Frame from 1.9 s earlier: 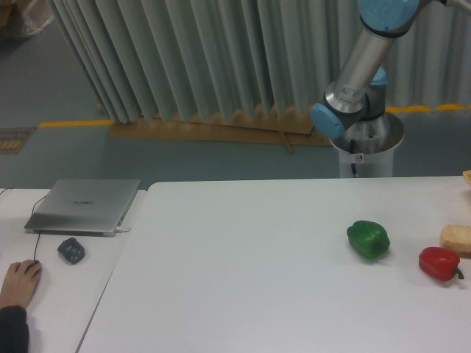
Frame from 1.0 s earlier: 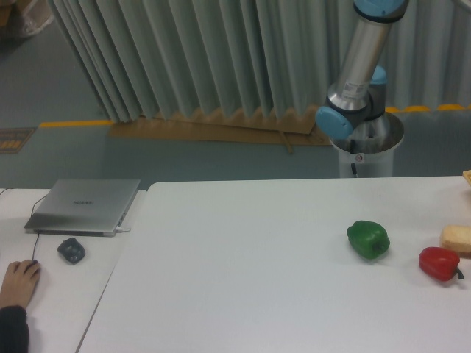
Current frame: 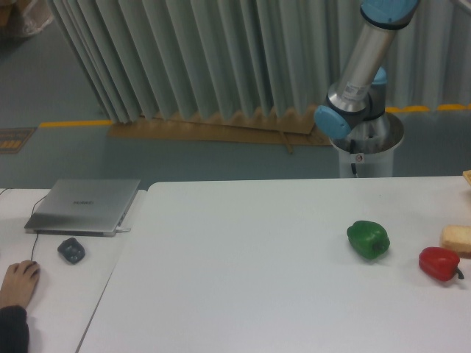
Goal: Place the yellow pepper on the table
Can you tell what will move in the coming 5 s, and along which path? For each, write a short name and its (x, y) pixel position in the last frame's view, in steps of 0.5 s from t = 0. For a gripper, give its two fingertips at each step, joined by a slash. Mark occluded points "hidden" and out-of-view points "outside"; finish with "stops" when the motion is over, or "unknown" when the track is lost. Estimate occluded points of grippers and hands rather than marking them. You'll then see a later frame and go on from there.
yellow bell pepper: hidden hidden hidden hidden (454, 222) (401, 263) (401, 269) (400, 274) stops
gripper: outside outside outside outside outside/(449, 225) (407, 272)/(388, 269) (404, 287)/(387, 283) (414, 276)/(375, 270) (438, 254)/(392, 251) outside/(439, 235) outside

